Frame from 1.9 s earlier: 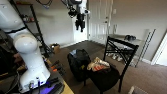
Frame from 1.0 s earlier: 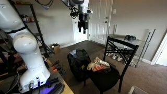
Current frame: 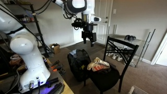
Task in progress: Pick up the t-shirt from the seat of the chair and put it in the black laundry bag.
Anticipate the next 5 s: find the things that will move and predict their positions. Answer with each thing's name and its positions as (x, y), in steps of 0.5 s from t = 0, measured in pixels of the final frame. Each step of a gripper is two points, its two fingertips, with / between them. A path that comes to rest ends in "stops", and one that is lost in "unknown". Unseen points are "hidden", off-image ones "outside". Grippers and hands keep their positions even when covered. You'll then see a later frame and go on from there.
gripper: (92, 47)/(86, 44) (93, 51)/(86, 47) (93, 51)/(86, 47) (93, 51)/(86, 47) (93, 51)/(86, 47) (93, 51)/(86, 47) (95, 47)/(88, 44) (95, 40)/(89, 38) (103, 43)/(97, 41) (104, 44)/(98, 42) (104, 44)/(98, 42)

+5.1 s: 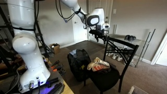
gripper: (104, 44)/(98, 42) (104, 44)/(98, 42) (104, 44)/(98, 42) (104, 44)/(98, 42) (105, 43)/(99, 41) (106, 46)/(101, 44) (107, 49)/(103, 47) (108, 51)/(104, 49) (107, 53)/(103, 50) (107, 53)/(102, 50) (104, 60)/(100, 56)

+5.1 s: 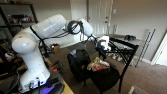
cream t-shirt with red print: (98, 65) (98, 65) (98, 65) (98, 65) (99, 65) (99, 64) (99, 63) (99, 61) (99, 61) (99, 61) (95, 57)
gripper: (103, 61)/(100, 58) (102, 63)/(99, 60) (100, 63)/(99, 59) (100, 63)/(99, 60) (101, 62)/(100, 61) (103, 59)/(103, 59) (104, 55)/(103, 54) (103, 54)/(102, 53) (102, 53)/(101, 53) (102, 54)/(101, 53) (97, 49)/(96, 49)

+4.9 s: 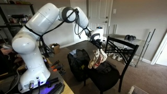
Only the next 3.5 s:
cream t-shirt with red print: (98, 58) (90, 55) (83, 50) (80, 50) (77, 49) (76, 51) (77, 58) (78, 60)
gripper: (99, 50)/(99, 50) (88, 47)/(88, 46) (81, 42)/(80, 41) (77, 38)/(76, 38) (74, 38)/(73, 38) (75, 39)/(73, 39) (79, 40)/(75, 40) (81, 40)/(76, 40)

